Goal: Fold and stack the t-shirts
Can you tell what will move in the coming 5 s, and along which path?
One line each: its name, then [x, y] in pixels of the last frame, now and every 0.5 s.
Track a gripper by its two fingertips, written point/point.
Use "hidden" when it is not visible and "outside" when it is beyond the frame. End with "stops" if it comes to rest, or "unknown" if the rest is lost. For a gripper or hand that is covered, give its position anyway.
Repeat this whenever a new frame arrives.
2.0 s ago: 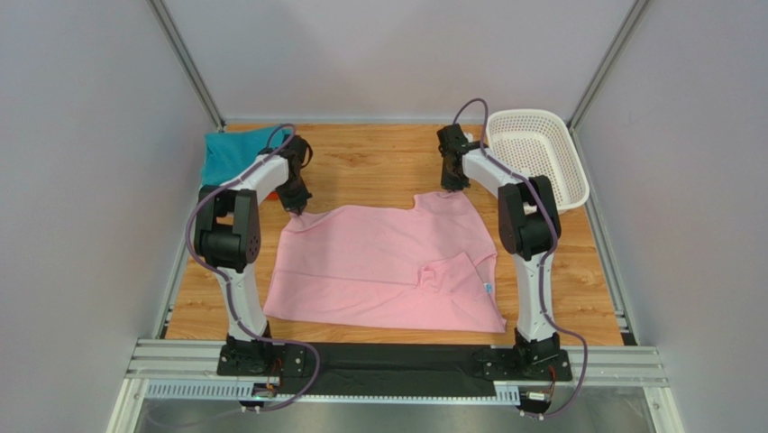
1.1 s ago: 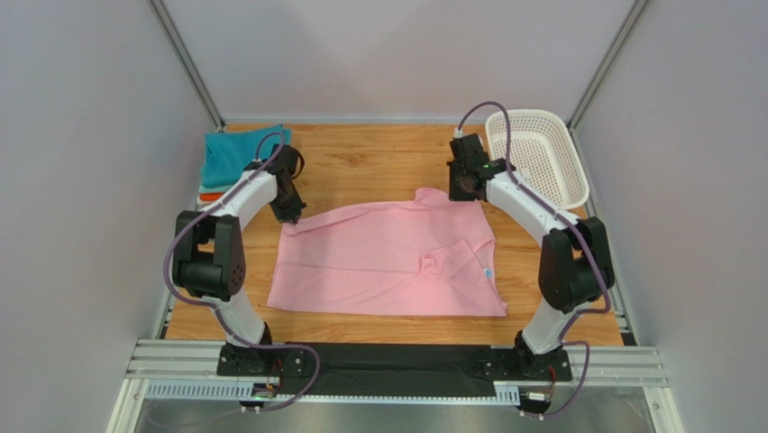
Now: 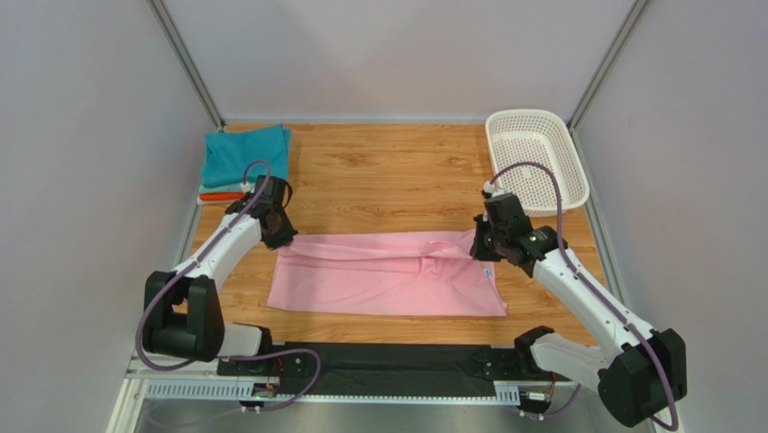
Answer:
pink t-shirt: [386, 275] [386, 275] [386, 276] [386, 276] [383, 284] [380, 279] [376, 270] [370, 257] [377, 256] [386, 250] [386, 249]
robot's left gripper: [288, 243]/[288, 243] [278, 263]/[292, 255] [271, 251]/[299, 232] [293, 251]/[321, 235] [280, 280]/[310, 264] [295, 270]/[325, 258] [314, 286]/[343, 276] [333, 297]/[361, 285] [366, 304]/[394, 292] [386, 297]/[416, 289] [359, 289]/[390, 284]
robot's right gripper: [473, 252]/[473, 252] [457, 290]/[478, 295] [436, 267]/[465, 273] [420, 269]/[451, 274] [429, 276]/[460, 282] [435, 279]/[466, 288] [433, 248]/[461, 263] [409, 188]/[435, 200] [386, 172]/[410, 177] [380, 163]/[403, 168] [395, 148]/[423, 150]

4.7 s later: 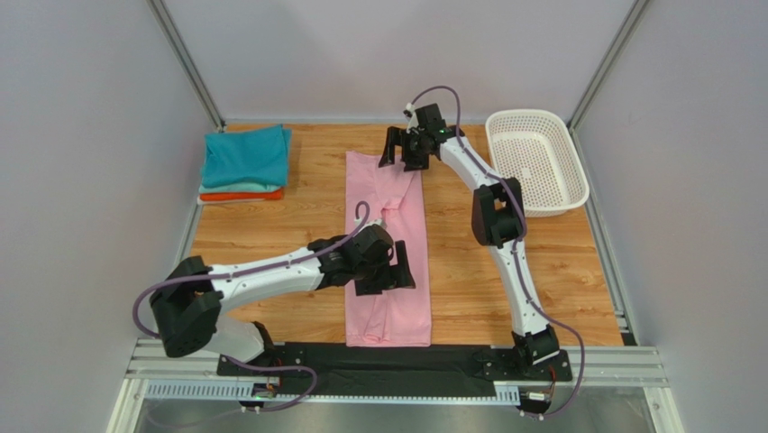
robot's left gripper: [383, 291]/[414, 285] [330, 312]/[363, 307] [323, 339]/[351, 334] [345, 346]/[353, 344] [348, 344]/[348, 344] [346, 344]/[346, 344] [346, 344]/[346, 344] [346, 344]/[346, 344] [334, 347]/[347, 343] [332, 338]/[347, 334] [350, 339]/[350, 339]
robot's right gripper: [383, 164]/[407, 167] [407, 161]/[438, 161] [419, 268]/[453, 264] [419, 314]/[453, 307] [418, 336]/[446, 331] [382, 325]/[408, 315] [358, 317]/[374, 309] [390, 323]/[406, 316] [408, 321]/[431, 314] [414, 331]/[437, 327] [415, 342]/[420, 341]

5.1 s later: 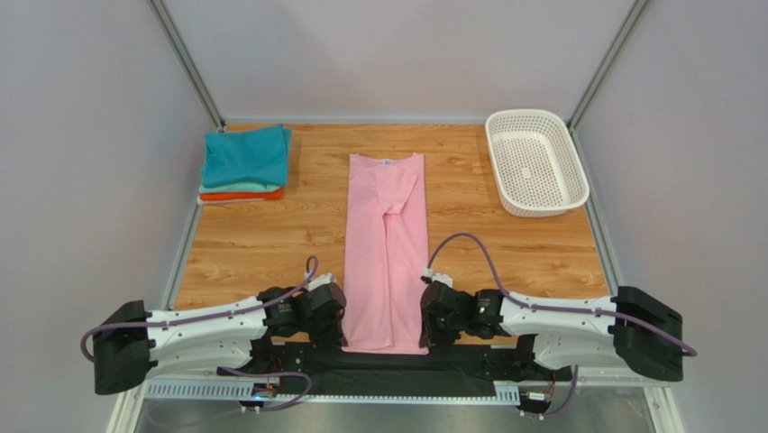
pink t-shirt: [386, 254] [384, 258] [388, 230] [388, 221] [388, 217] stops
robot's left gripper: [346, 342]/[346, 342] [345, 339]/[345, 339] [352, 287]/[352, 287] [352, 244]/[352, 244] [355, 222]/[355, 222] [357, 219]/[357, 219] [340, 214]/[369, 210] [361, 245]/[388, 241] [356, 272]/[383, 265] [342, 271]/[370, 264] [330, 277]/[353, 270]
robot's right gripper: [420, 344]/[423, 344] [421, 339]/[421, 339] [421, 275]/[421, 275] [422, 237]/[422, 237] [423, 219]/[423, 219] [420, 216]/[421, 216] [407, 203]/[435, 209] [403, 237]/[430, 244] [398, 259]/[424, 266] [404, 253]/[431, 260] [415, 263]/[445, 269]

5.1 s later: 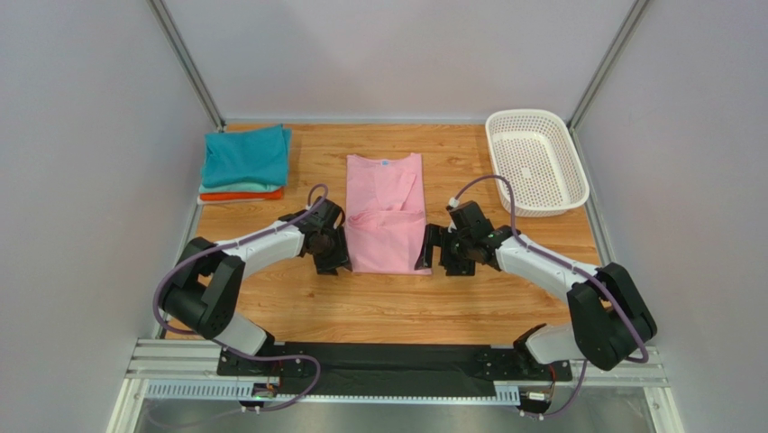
pink t-shirt: [388, 215] [387, 216] [387, 229] [392, 251] [390, 254] [392, 253] [395, 249] [399, 241] stops
robot's left gripper: [338, 273]/[352, 269] [353, 270]/[353, 270] [342, 285]/[342, 285] [331, 270]/[331, 270] [330, 253]/[330, 253] [344, 230]/[344, 230] [359, 210]/[359, 210] [378, 196]/[378, 196] [366, 196]/[394, 192] [360, 190]/[391, 187] [369, 230]/[397, 227]
robot's right gripper: [416, 267]/[445, 272] [416, 267]/[430, 269] [422, 276]/[423, 276] [419, 293]/[420, 293] [420, 288]/[421, 288] [429, 266]/[430, 266] [437, 248]/[438, 249] [443, 235]/[444, 236] [439, 212]/[459, 229] [424, 221]/[448, 232] [416, 222]/[441, 234]

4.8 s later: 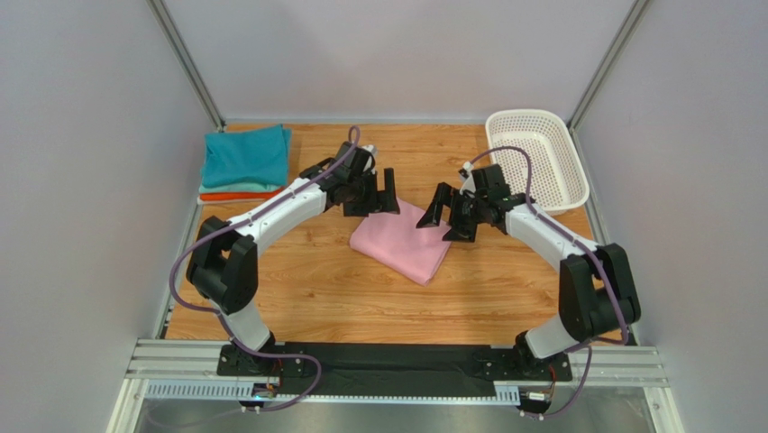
pink t-shirt: [401, 240] [403, 237] [405, 240] [401, 246] [398, 251] [395, 250] [392, 250] [356, 221] [306, 181] [268, 152] [258, 140]
robot's left gripper: [370, 214]/[399, 211] [363, 245]/[392, 241] [367, 267]/[396, 262] [351, 254]/[383, 251] [339, 247]/[369, 243] [356, 248]/[374, 246] [370, 248]/[370, 248] [333, 205]/[333, 205] [287, 160]/[287, 160] [254, 122]/[254, 122] [241, 97]/[241, 97]
robot's right gripper: [418, 225]/[442, 236] [415, 222]/[440, 234] [414, 217]/[440, 227] [451, 198]/[483, 204] [479, 248]/[514, 256] [480, 259]/[515, 267] stops

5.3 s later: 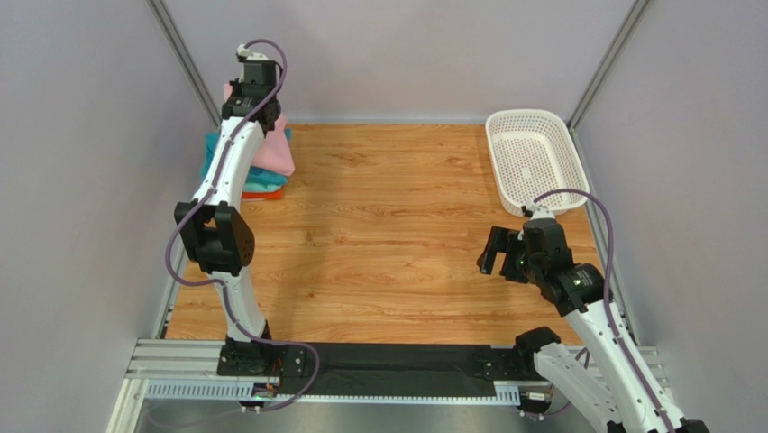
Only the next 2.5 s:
pink t-shirt: [254, 134] [250, 145] [246, 152] stops
robot's left gripper: [236, 116]/[236, 116] [223, 132]/[223, 132] [200, 143]/[232, 138] [229, 152]/[260, 137] [262, 199]/[293, 182] [288, 270]/[320, 260]

